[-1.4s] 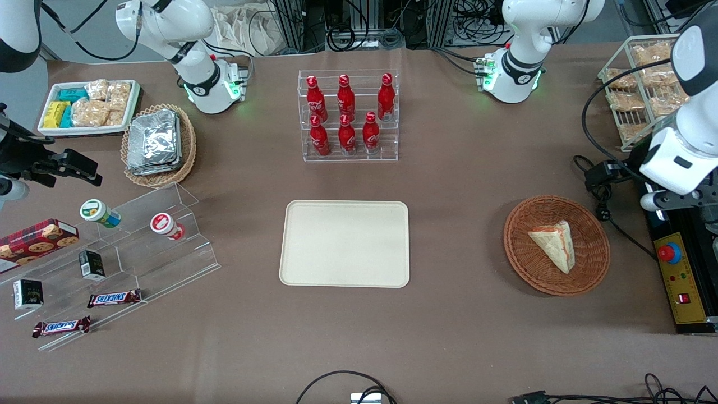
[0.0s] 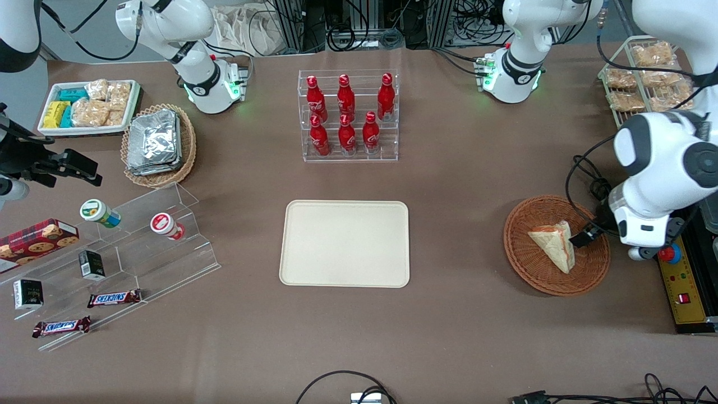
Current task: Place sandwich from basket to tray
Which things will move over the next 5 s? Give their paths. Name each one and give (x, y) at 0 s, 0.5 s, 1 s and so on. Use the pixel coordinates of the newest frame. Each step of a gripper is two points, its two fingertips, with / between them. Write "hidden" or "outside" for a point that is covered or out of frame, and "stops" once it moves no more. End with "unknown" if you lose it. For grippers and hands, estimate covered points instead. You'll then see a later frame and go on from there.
wrapped triangular sandwich: (555, 244) (555, 245) (555, 247) (555, 246) (551, 233) (488, 244) (421, 257) (395, 261) (385, 254) stops
gripper: (574, 242)/(598, 221) (557, 245)/(576, 223) (552, 247)/(568, 227) (553, 245)/(561, 236) (553, 228)/(558, 223) (495, 225)/(501, 222) (410, 249)/(417, 248) (396, 253)/(402, 253) (381, 245)/(395, 244) (378, 243)/(411, 238) (434, 209)/(470, 206)

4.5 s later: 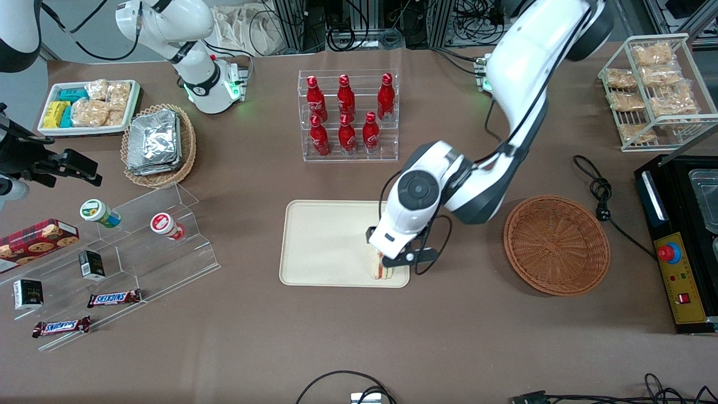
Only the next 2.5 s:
gripper: (379, 242)/(412, 237) (436, 208)/(472, 206) (514, 211)/(550, 201) (579, 216)/(612, 199) (585, 220)/(619, 202) (572, 213)/(612, 206)

